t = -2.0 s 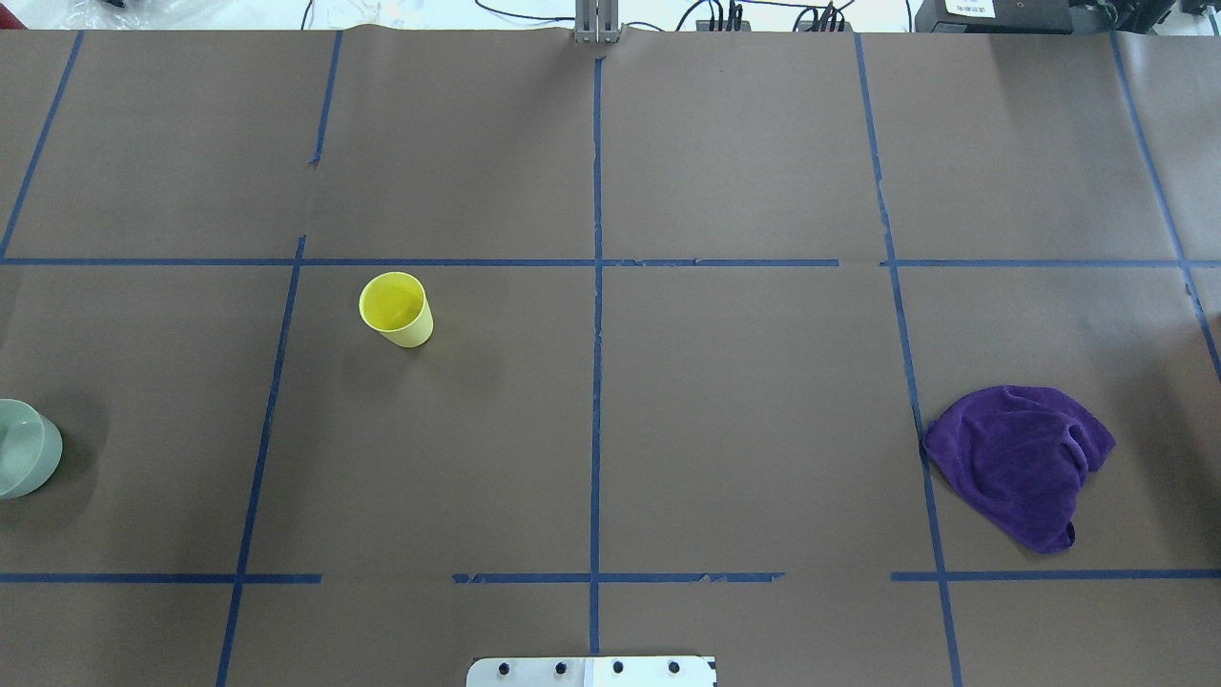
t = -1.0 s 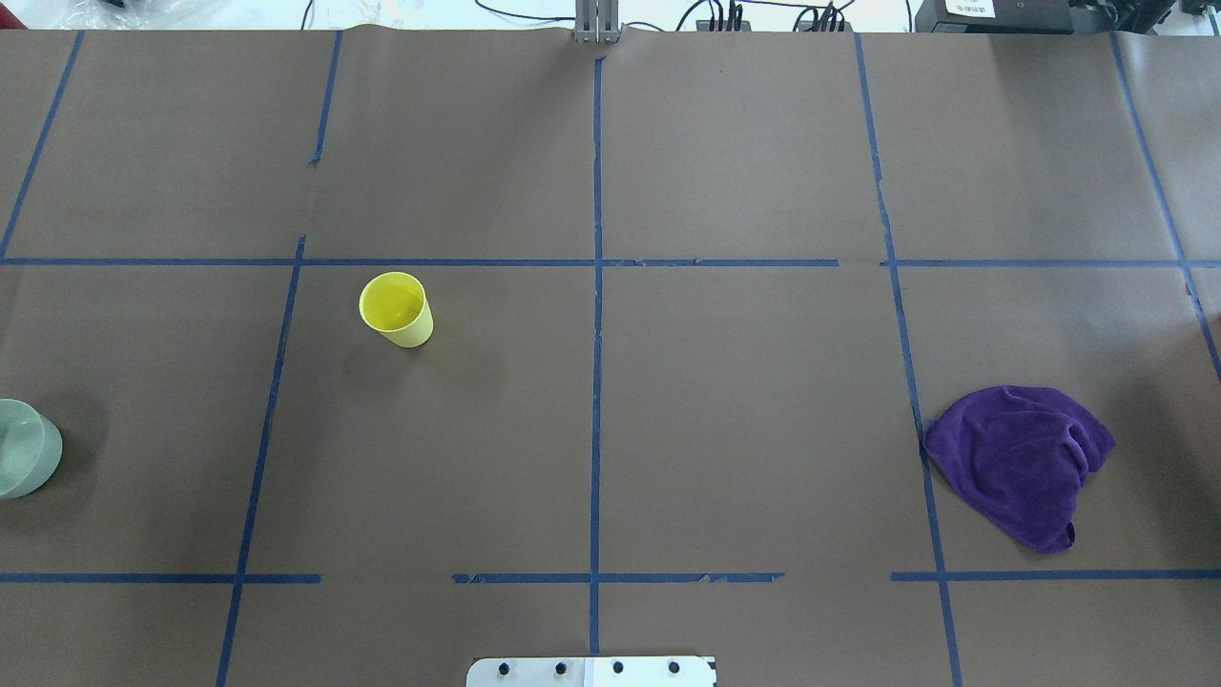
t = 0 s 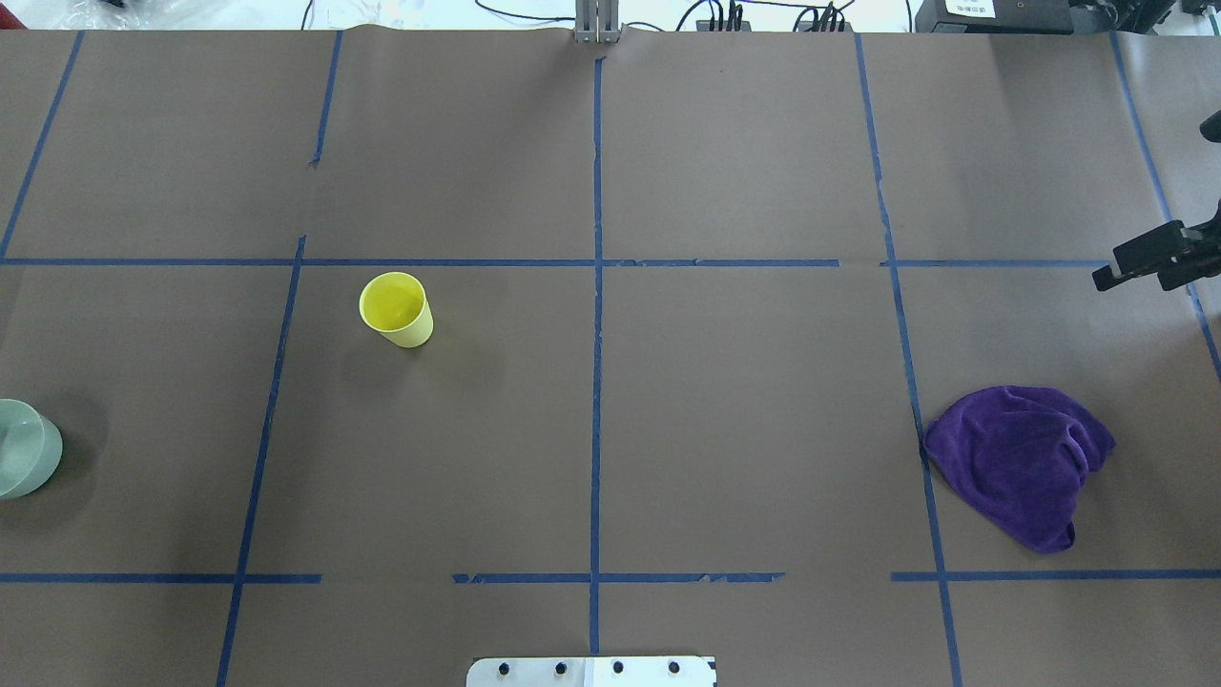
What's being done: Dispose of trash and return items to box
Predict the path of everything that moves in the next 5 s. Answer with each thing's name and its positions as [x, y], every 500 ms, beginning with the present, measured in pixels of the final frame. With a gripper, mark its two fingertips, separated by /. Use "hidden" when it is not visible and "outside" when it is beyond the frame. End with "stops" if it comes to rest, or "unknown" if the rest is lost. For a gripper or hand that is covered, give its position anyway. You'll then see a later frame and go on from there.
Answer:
robot's left gripper: outside outside outside outside/[41, 275] [189, 279]/[238, 282] [311, 257]/[374, 256] [342, 281]/[406, 282] [344, 296]/[406, 298] [348, 305]/[404, 308] [362, 314]/[395, 316] [373, 305]/[376, 306]
robot's right gripper: [1100, 283]/[1162, 282] [1022, 348]/[1086, 361] [1032, 369]/[1097, 385] [1053, 331]/[1116, 350] [1065, 313]/[1128, 335] [1059, 306]/[1121, 328] stops

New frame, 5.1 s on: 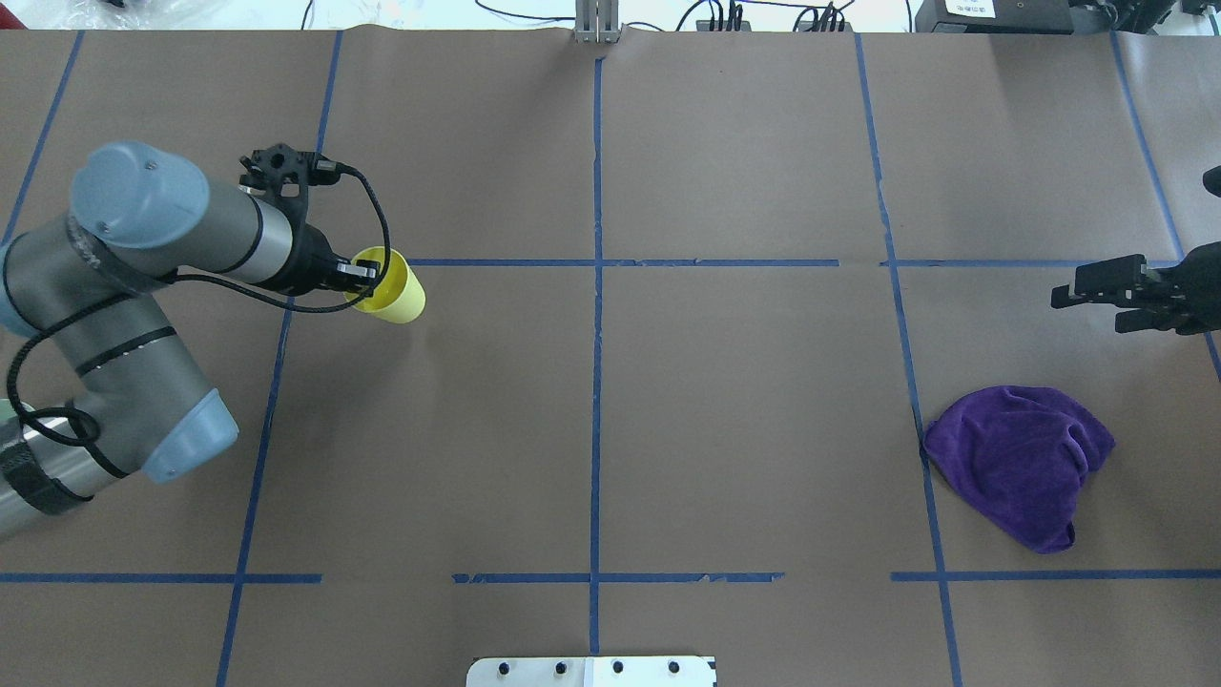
yellow cup: [387, 284] [208, 225] [2, 216] hidden hidden hidden hidden hidden hidden hidden hidden
robot's left gripper: [367, 290]/[369, 290] [196, 217]/[199, 218] outside outside outside outside outside outside outside outside outside
robot's right gripper: [1055, 302]/[1116, 324] [1055, 300]/[1116, 322] [1068, 292]/[1129, 313] [1081, 289]/[1143, 308] [1079, 288]/[1141, 308] [1078, 289]/[1140, 308] [1077, 288]/[1138, 308] [1078, 289]/[1139, 308] [1076, 288]/[1138, 308] [1077, 289]/[1138, 311] [1016, 348]/[1079, 372]

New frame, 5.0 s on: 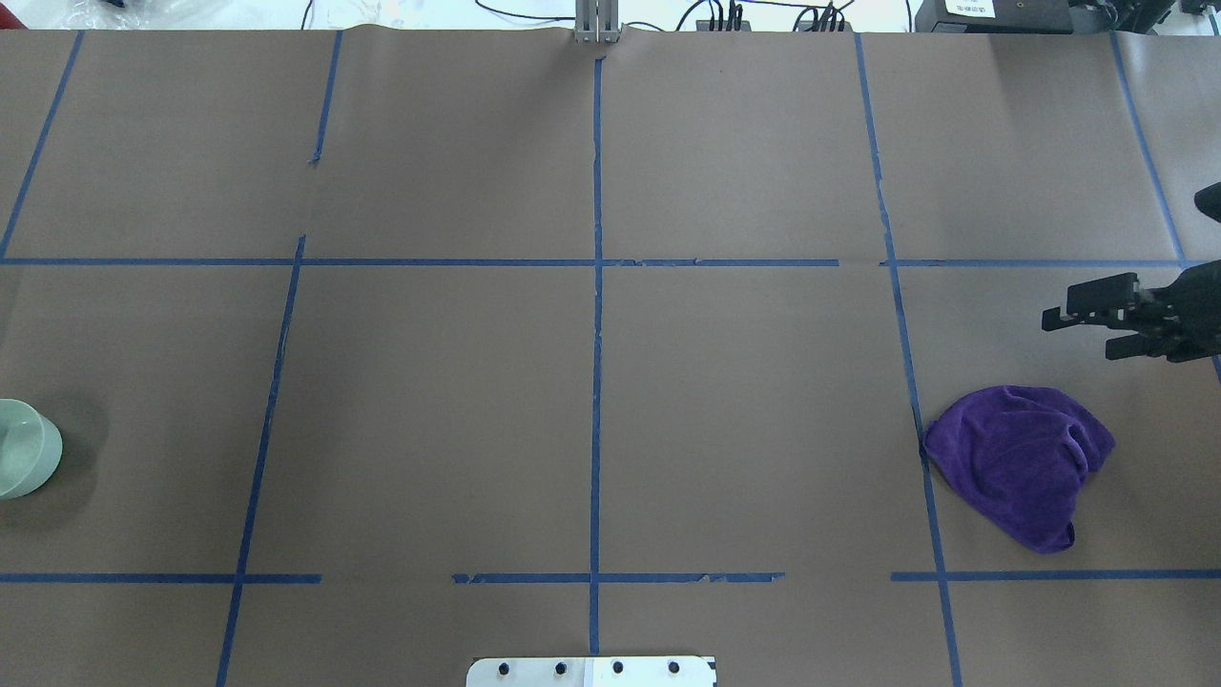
purple cloth: [1021, 464] [1021, 464] [1021, 464] [1021, 464] [1020, 464] [1058, 422] [1146, 330] hidden hidden hidden hidden
robot's left gripper: outside outside outside outside outside outside outside/[17, 296] outside/[56, 386] outside/[55, 399] outside/[47, 432] [3, 440]/[62, 454]
robot's right gripper: [1020, 345]/[1082, 369] [999, 397]/[1065, 417] [1010, 419]/[1077, 438] [1023, 416]/[1091, 436] [1030, 438]/[1092, 454] [1050, 427]/[1057, 429] [1187, 316]/[1189, 317] outside outside outside outside

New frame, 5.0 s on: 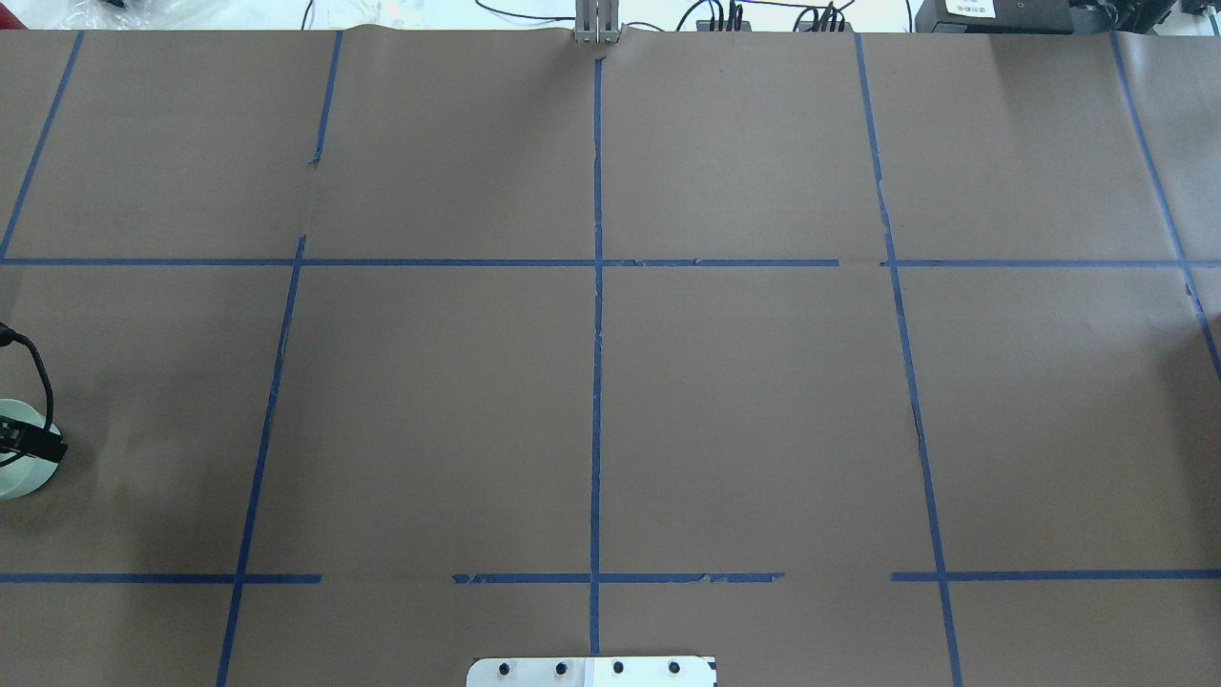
pale green bowl: [23, 448] [23, 445] [25, 420] hidden hidden hidden hidden hidden hidden hidden hidden
robot's left gripper: [1, 439]/[61, 453] [24, 448]/[75, 462] [54, 438]/[57, 439] [21, 338]/[23, 338] outside outside outside outside outside outside outside
robot's right gripper: outside outside [1178, 278]/outside [1161, 291]/outside [1149, 300]/[1219, 311] [1140, 302]/[1211, 313] [1135, 301]/[1206, 311] [1136, 301]/[1207, 311] [1140, 301]/[1211, 311] [1202, 280]/outside outside

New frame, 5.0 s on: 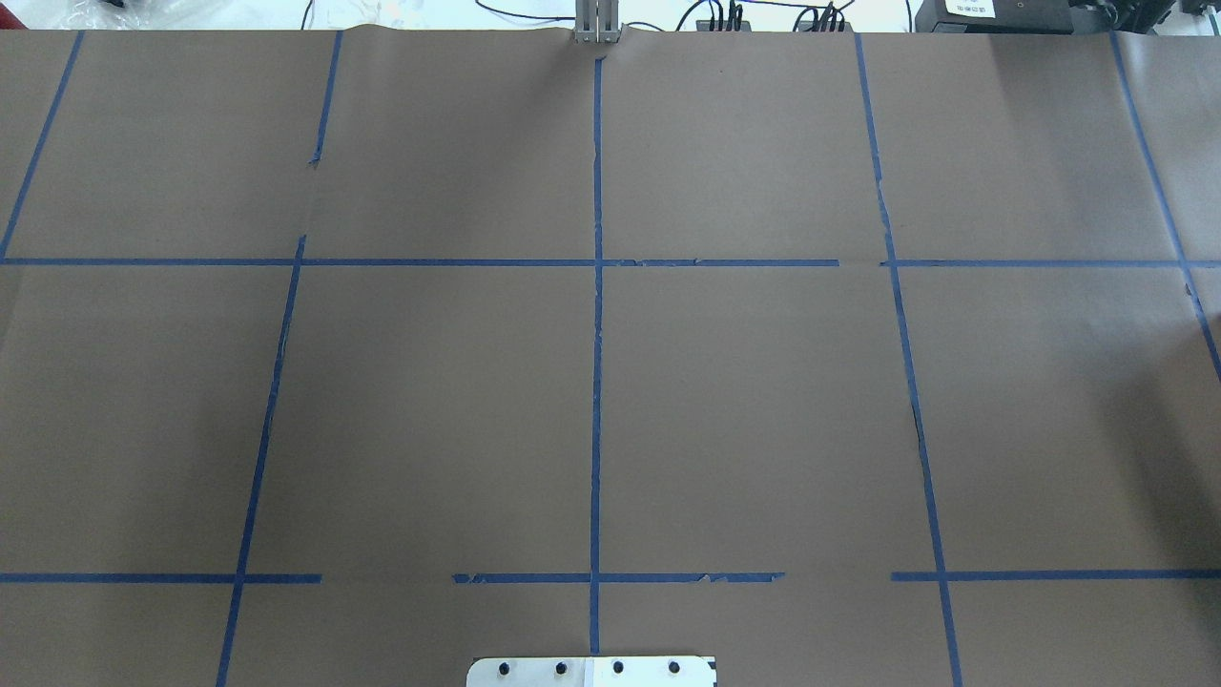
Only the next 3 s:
robot's left gripper: outside outside/[7, 285] outside/[47, 256] outside/[15, 240] outside outside outside

